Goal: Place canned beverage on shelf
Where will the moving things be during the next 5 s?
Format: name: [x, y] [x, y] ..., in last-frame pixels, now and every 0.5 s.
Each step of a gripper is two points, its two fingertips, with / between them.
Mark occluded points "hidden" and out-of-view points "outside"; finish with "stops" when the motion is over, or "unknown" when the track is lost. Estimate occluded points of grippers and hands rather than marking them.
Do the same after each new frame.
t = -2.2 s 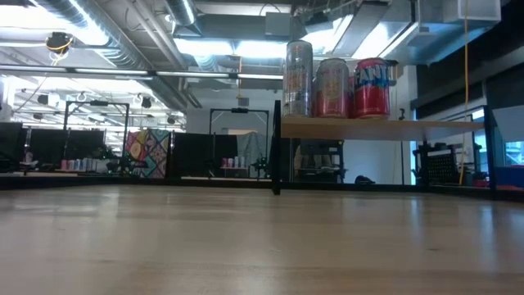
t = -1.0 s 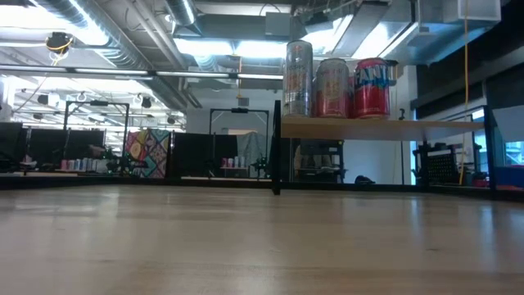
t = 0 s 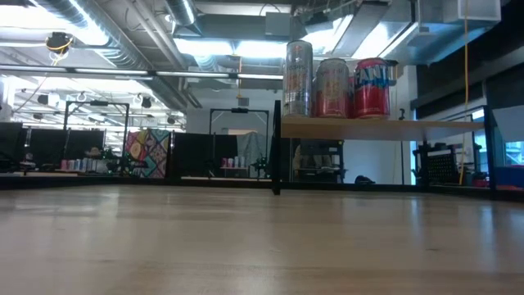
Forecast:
white and blue Celsius can: hidden hidden hidden [481, 117] [471, 132] [470, 132] stops
left gripper: outside outside outside outside outside outside outside outside [315, 45]/[352, 0] [331, 65]/[371, 21] [357, 100]/[402, 55]
right gripper: outside outside outside [455, 57]/[521, 57] [436, 73]/[504, 75] [432, 68]/[505, 63] [438, 49]/[515, 44] outside [471, 70]/[509, 102] [470, 70]/[507, 102] [468, 70]/[503, 102]

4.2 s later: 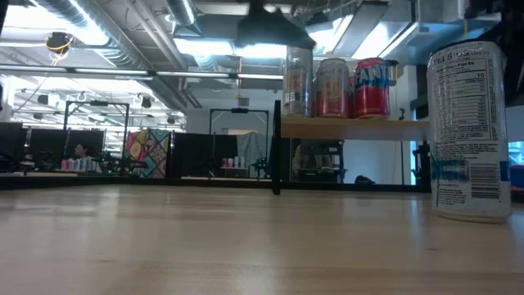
white and blue Celsius can: [469, 132] [468, 131] [466, 131] [468, 130] [475, 127] [479, 125] [471, 125] [465, 124] [470, 120] [462, 118] [461, 118]
left gripper: [315, 45]/[352, 0] [341, 79]/[384, 35] [367, 113]/[415, 69] [381, 136]/[431, 92] [372, 130]/[419, 86] [369, 110]/[421, 57] [383, 112]/[445, 51] [381, 130]/[441, 80] [368, 131]/[421, 87] [346, 113]/[393, 70] [362, 108]/[418, 51]
right gripper: [471, 70]/[509, 102] [469, 70]/[505, 102] [468, 70]/[502, 102] [470, 70]/[503, 101] [475, 70]/[508, 98] outside [472, 64]/[507, 89] [467, 61]/[500, 81] [472, 58]/[505, 79] [471, 51]/[504, 72] [470, 52]/[503, 75]

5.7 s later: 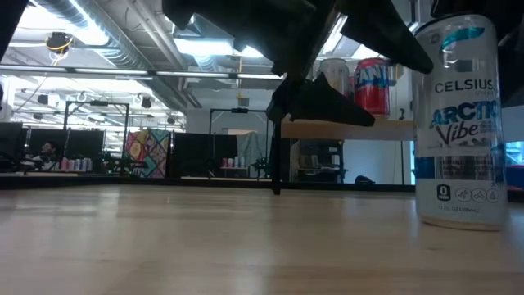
white and blue Celsius can: [458, 122] [458, 122] [458, 122] [458, 122] [459, 122] [455, 123] [464, 120] [470, 54] [456, 14] [446, 5] [430, 23]
left gripper: [374, 122]/[431, 69] [346, 84]/[386, 13] [312, 48]/[355, 5] [293, 26]/[336, 0] [292, 25]/[336, 0] [291, 26]/[334, 0] [291, 25]/[334, 0] [287, 1]/[330, 0] outside outside outside
right gripper: [467, 57]/[498, 86] [475, 49]/[508, 74] [447, 30]/[493, 35] [424, 24]/[472, 11] [423, 32]/[464, 19] [432, 56]/[463, 50] [439, 58]/[468, 52] [444, 12]/[476, 7] outside outside outside

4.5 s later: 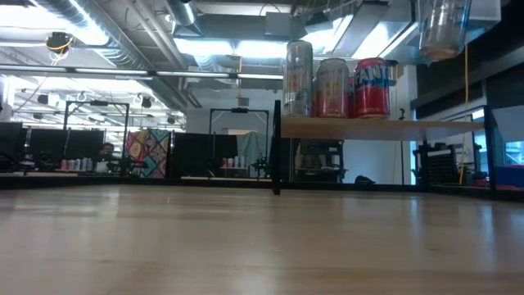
white and blue Celsius can: [446, 5] [430, 23] [414, 40] [398, 62] [396, 86] [393, 90] stops
right gripper: outside outside [408, 16]/[426, 18] [392, 40]/[412, 41] [390, 66]/[409, 66] [387, 70]/[405, 70] [383, 62]/[402, 62] outside outside outside outside

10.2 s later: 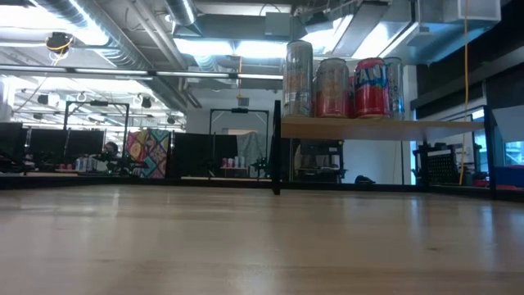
silver can with green logo: hidden hidden [422, 20] [420, 53] [411, 71] [407, 80] [404, 80] [404, 82] [406, 82] stops
right gripper: outside outside [403, 14]/[420, 22] [401, 53]/[416, 60] [393, 72]/[408, 77] [389, 81]/[406, 85] [385, 83]/[403, 86] [383, 87]/[404, 88] [383, 89]/[407, 88] [384, 86]/[411, 85] [383, 84]/[410, 84]

